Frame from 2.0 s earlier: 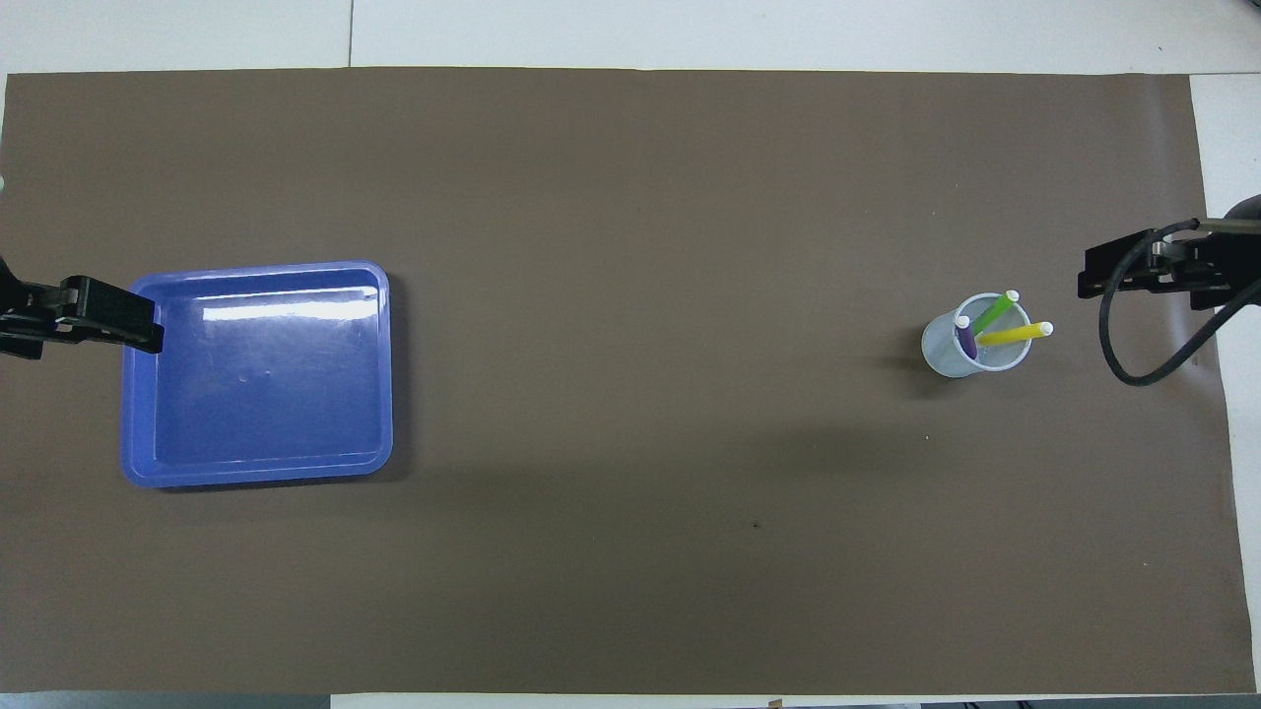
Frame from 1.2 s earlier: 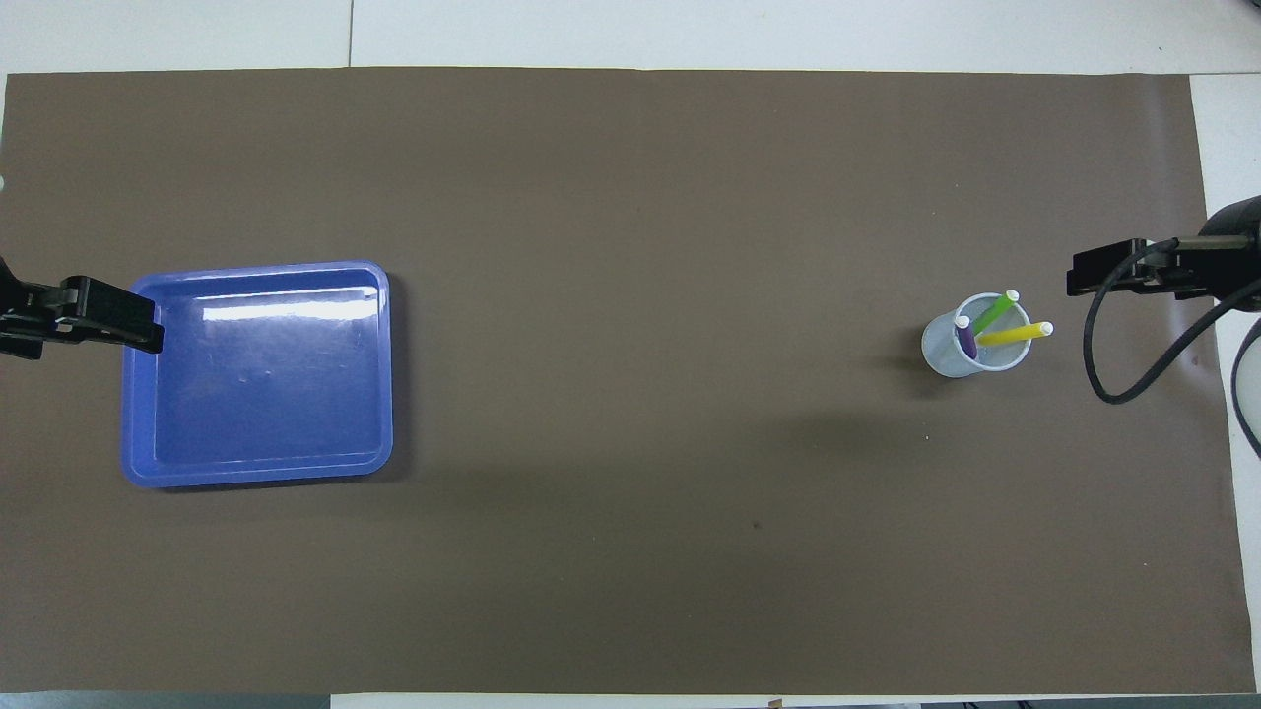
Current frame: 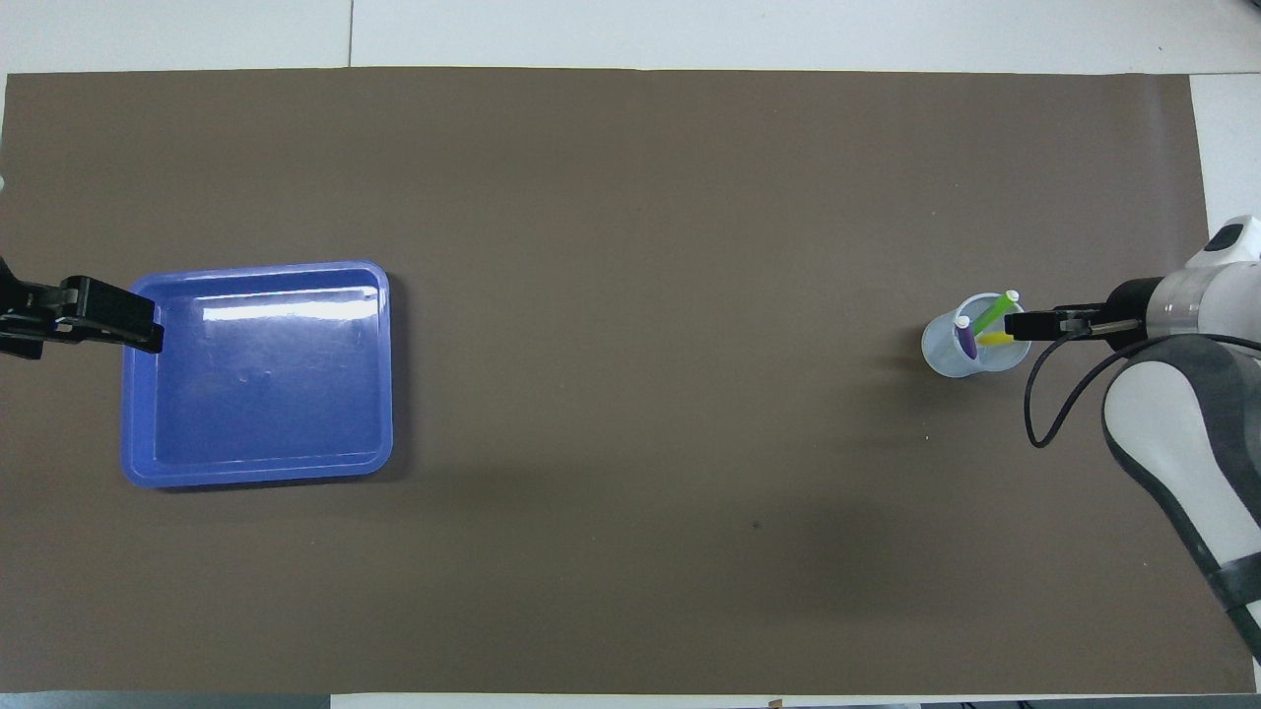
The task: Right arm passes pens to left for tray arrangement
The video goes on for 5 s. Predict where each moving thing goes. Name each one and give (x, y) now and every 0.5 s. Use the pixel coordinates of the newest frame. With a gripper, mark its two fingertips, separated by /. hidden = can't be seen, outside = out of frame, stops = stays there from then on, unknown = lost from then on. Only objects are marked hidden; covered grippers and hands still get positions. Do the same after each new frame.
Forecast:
yellow pen: (1003, 339) (1003, 339) (1001, 337) (1015, 324) (995, 310) (822, 304) (664, 295) (558, 293) (489, 307) (469, 321) (463, 322)
robot's left gripper: (148, 338)/(34, 345) (148, 338)/(34, 345) (148, 338)/(34, 345) (143, 340)/(29, 347) (121, 350)/(6, 360) (149, 328)/(52, 373) (206, 223)/(176, 331) (307, 221)/(313, 339) (378, 232)/(404, 343) (408, 252)/(434, 361) (417, 253)/(444, 357)
robot's right gripper: (1080, 317)/(1008, 324) (1058, 323)/(1005, 327) (1034, 326)/(1021, 326) (1056, 308)/(1042, 309) (1059, 291)/(1044, 289) (870, 294)/(858, 284) (689, 292)/(681, 275) (580, 284)/(574, 264) (525, 316)/(519, 295) (508, 327)/(502, 306) (507, 327)/(501, 306)

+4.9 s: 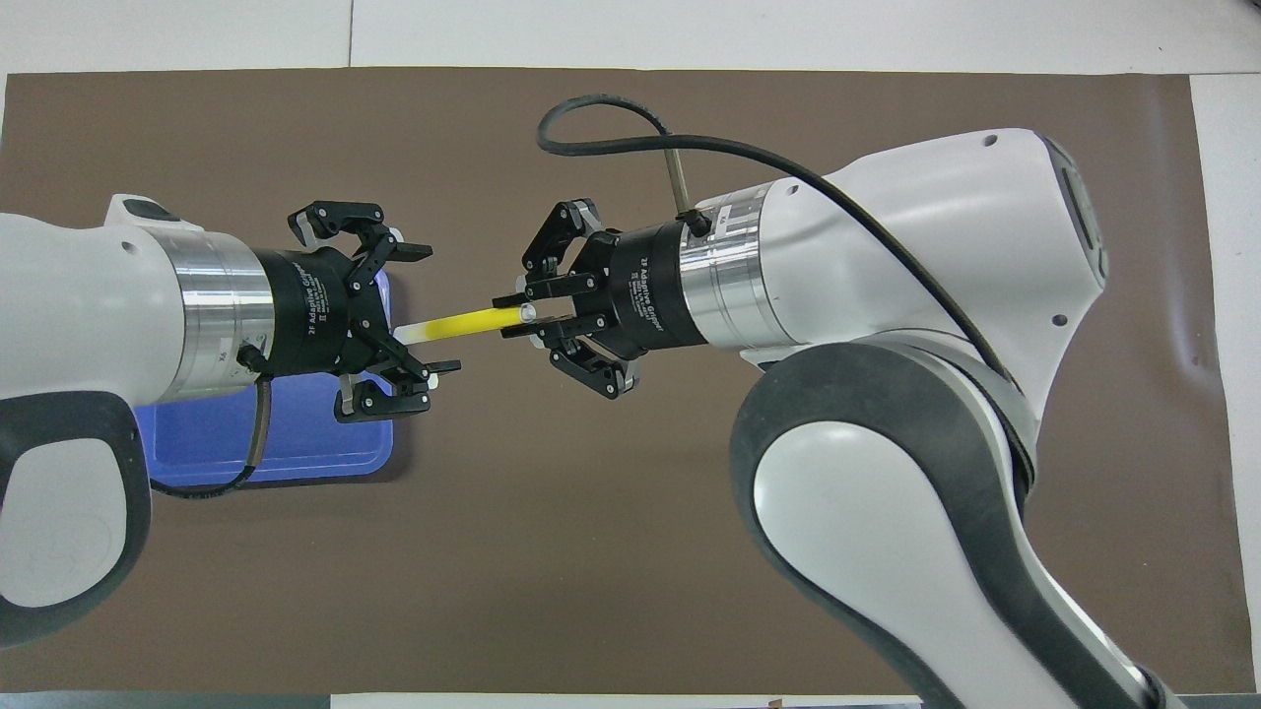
yellow pen: (463, 323) (465, 311) (463, 309) (451, 294) (370, 288) (311, 336) (287, 376) (293, 369) (297, 365) (312, 366) (310, 365)
purple pen: hidden hidden hidden hidden hidden (967, 339) (967, 339) (967, 339) (967, 339) (972, 343) (987, 358)
robot's left gripper: (417, 253)/(444, 357) (442, 293)/(449, 322) (443, 300)/(448, 322) (435, 290)/(441, 311) (362, 266)/(366, 287) (295, 317)/(290, 334) (284, 344)/(273, 353) (299, 338)/(286, 341) (305, 341)/(293, 344) (315, 344)/(285, 349) (322, 342)/(274, 351)
robot's right gripper: (507, 327)/(501, 306) (506, 315)/(500, 293) (506, 315)/(500, 293) (535, 354)/(505, 255) (699, 340)/(644, 249) (906, 326)/(818, 286) (1064, 293)/(971, 289) (1053, 278)/(974, 277) (1045, 291)/(981, 286) (1025, 301)/(972, 292) (1004, 298)/(986, 294)

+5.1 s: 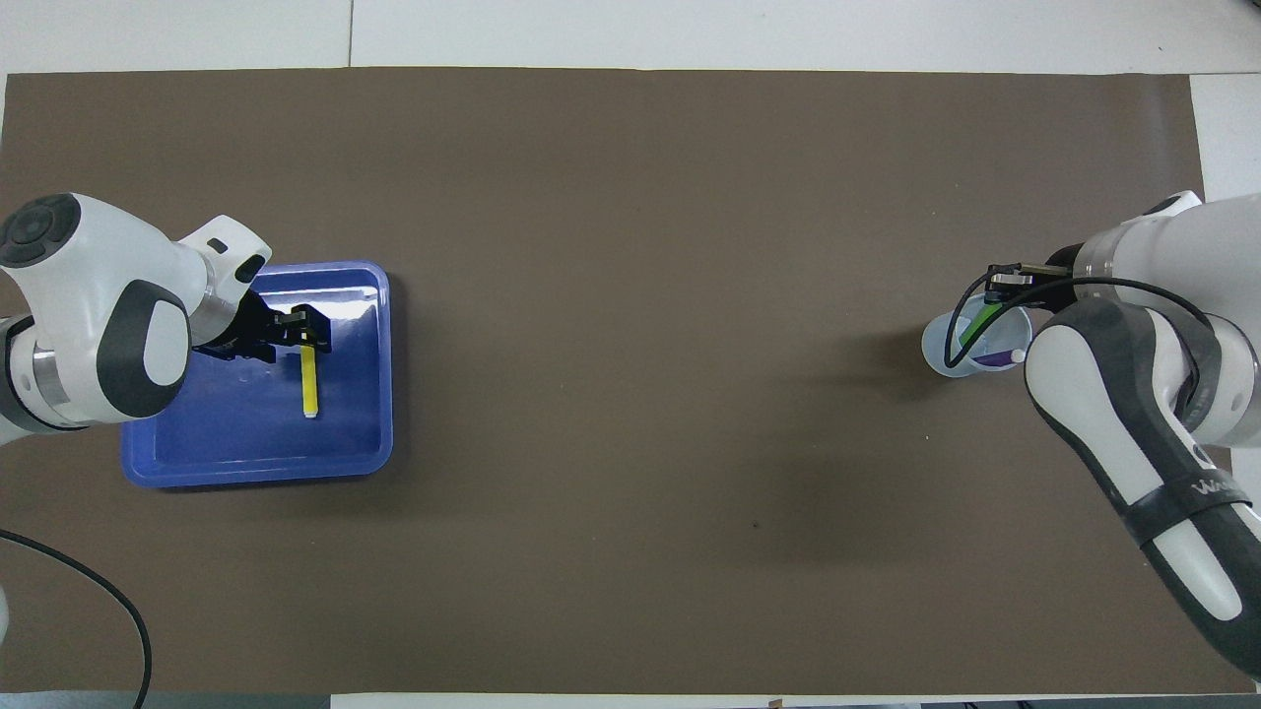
green pen: (977, 323) (1001, 314) (1045, 319) (859, 306) (675, 278) (556, 278) (482, 308) (472, 322) stops
purple pen: (989, 360) (980, 330) (979, 327) (979, 327) hidden hidden hidden hidden hidden hidden hidden
robot's left gripper: (323, 341)/(272, 351) (308, 332)/(252, 343) (279, 304)/(207, 342) (273, 288)/(215, 369) (319, 259)/(319, 369) (388, 271)/(435, 374) (435, 288)/(491, 389) (438, 264)/(485, 363) (444, 276)/(478, 352) (441, 283)/(465, 336) (446, 294)/(463, 329)
robot's right gripper: (1002, 297)/(988, 295) (1030, 279)/(1016, 276) (1090, 277)/(1074, 273) (911, 275)/(899, 265) (727, 256)/(719, 240) (603, 256)/(596, 237) (542, 295)/(534, 277) (527, 309)/(518, 290) stops

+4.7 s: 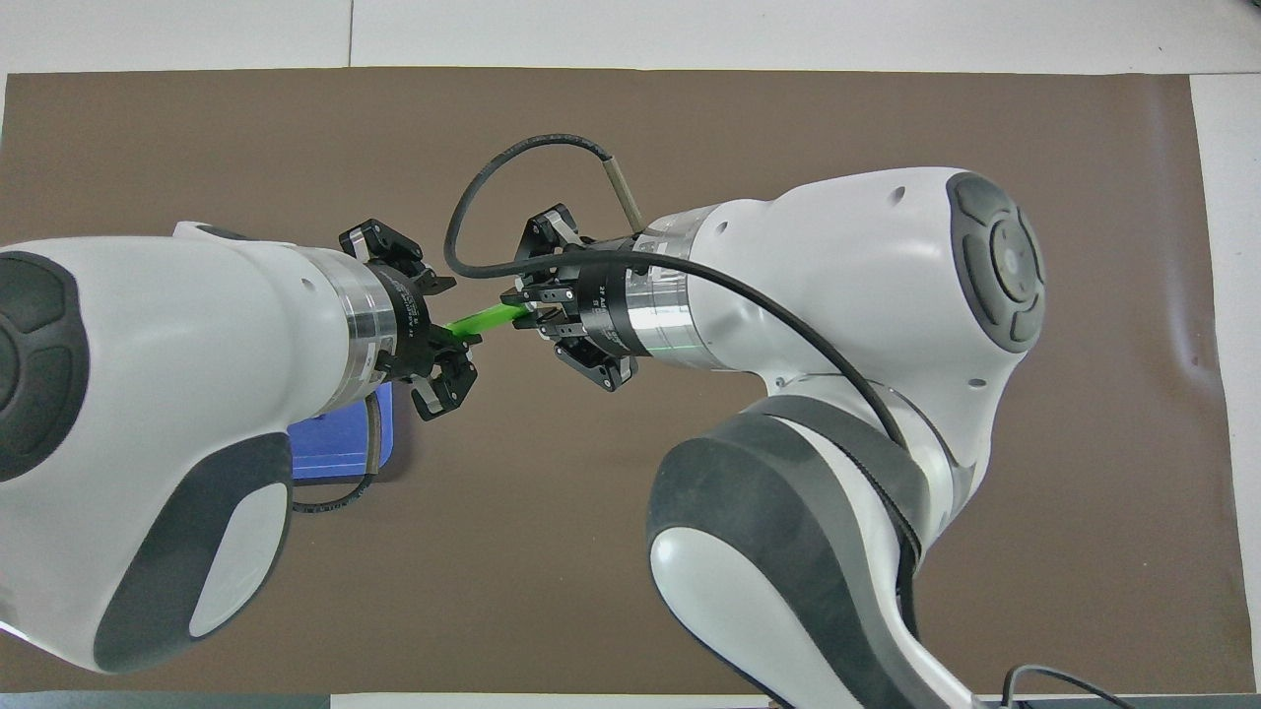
green pen: (467, 327) (469, 316) (460, 312) (444, 301) (343, 282) (239, 299) (205, 352) (232, 352) (244, 347) stops
robot's left gripper: (441, 283)/(465, 336) (452, 307)/(460, 326) (450, 306)/(458, 325) (428, 294)/(436, 313) (332, 259)/(338, 279) (225, 274)/(221, 292) (202, 335)/(190, 345) (247, 337)/(234, 341) (254, 339)/(241, 341) (265, 336)/(222, 343) (270, 331)/(204, 342)
robot's right gripper: (519, 315)/(510, 297) (518, 305)/(509, 286) (516, 305)/(507, 286) (596, 326)/(552, 239) (810, 316)/(736, 260) (981, 298)/(898, 279) (1037, 284)/(958, 273) (1024, 290)/(953, 288) (1022, 291)/(963, 292) (999, 292)/(985, 292) (1019, 278)/(1003, 279)

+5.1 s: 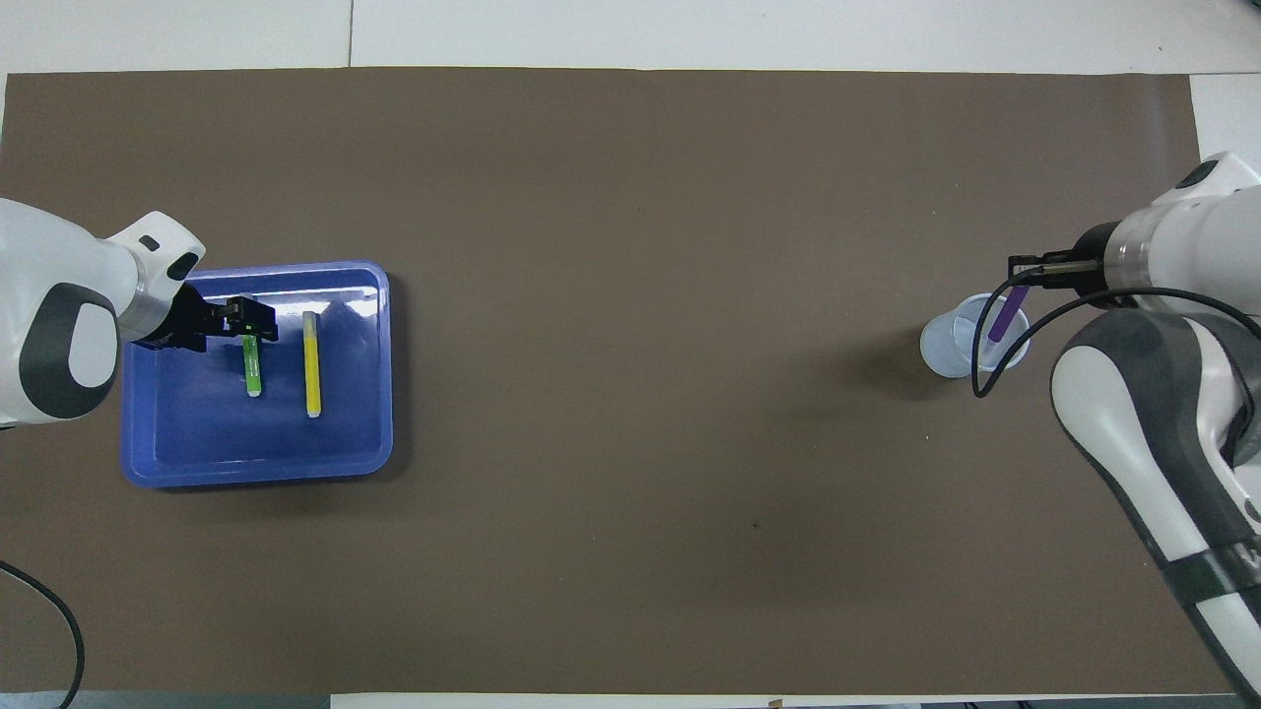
purple pen: (1007, 315) (962, 308) (811, 305) (597, 293) (511, 319) (467, 334) stops
robot's left gripper: (268, 330)/(202, 341) (216, 300)/(142, 322) (221, 258)/(153, 321) (292, 234)/(268, 337) (320, 239)/(345, 351) (375, 289)/(420, 400) (423, 316)/(466, 417) (424, 303)/(468, 402) (426, 294)/(468, 391) (442, 314)/(460, 357) (443, 321)/(450, 339)
robot's right gripper: (1030, 273)/(1014, 273) (1030, 252)/(1012, 250) (847, 265)/(833, 255) (646, 268)/(636, 251) (562, 308)/(552, 290) (530, 313)/(522, 294) stops

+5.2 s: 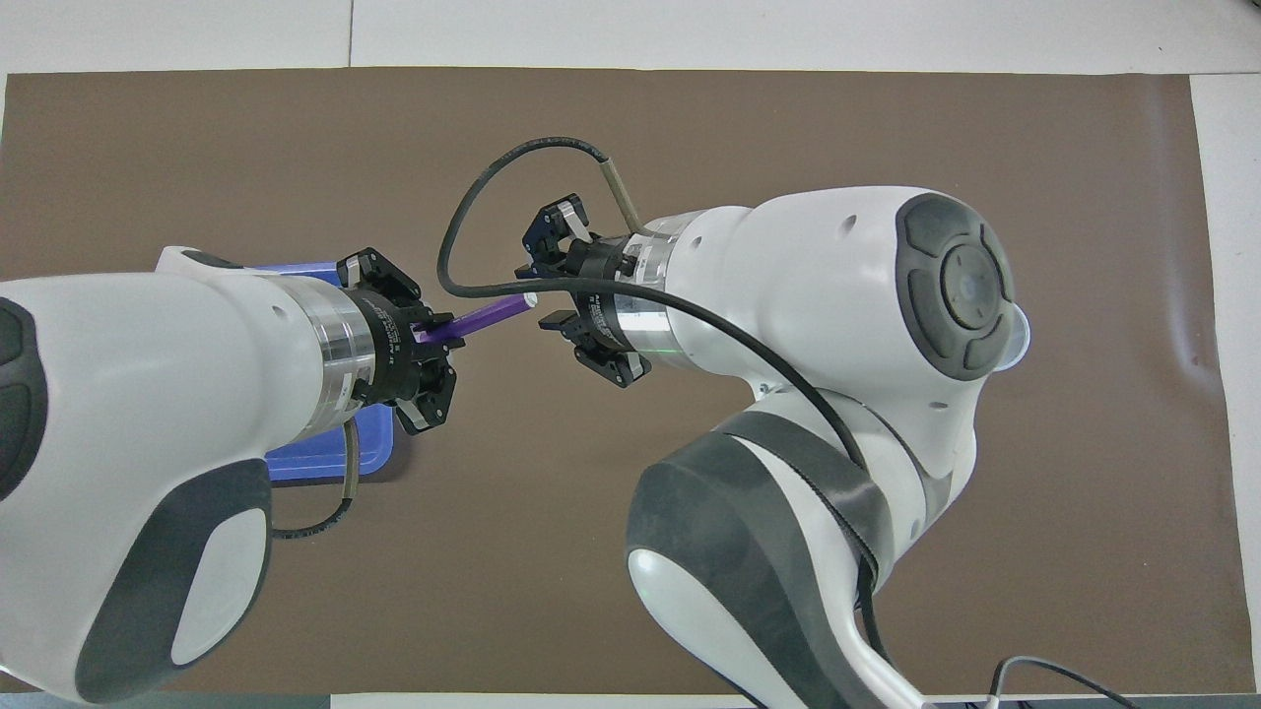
purple pen: (465, 325) (401, 299) (253, 305) (179, 371) (175, 394) (192, 389) (203, 384) stops
robot's left gripper: (440, 320)/(448, 338) (387, 296)/(394, 315) (235, 291)/(236, 310) (166, 351)/(157, 365) (177, 366)/(165, 372) (199, 367)/(186, 370) (205, 364)/(191, 367) (223, 356)/(158, 370) (201, 335)/(129, 349) (210, 318)/(134, 329) (200, 322)/(114, 332)
robot's right gripper: (549, 313)/(528, 269) (767, 295)/(702, 230) (941, 309)/(867, 278) (1072, 282)/(988, 269) (1156, 265)/(1058, 252) (1190, 280)/(1082, 267) (1194, 314)/(1083, 302) (1196, 324)/(1084, 313) (1202, 319)/(1089, 308) (1199, 317)/(1087, 306) (1188, 317)/(1078, 308)

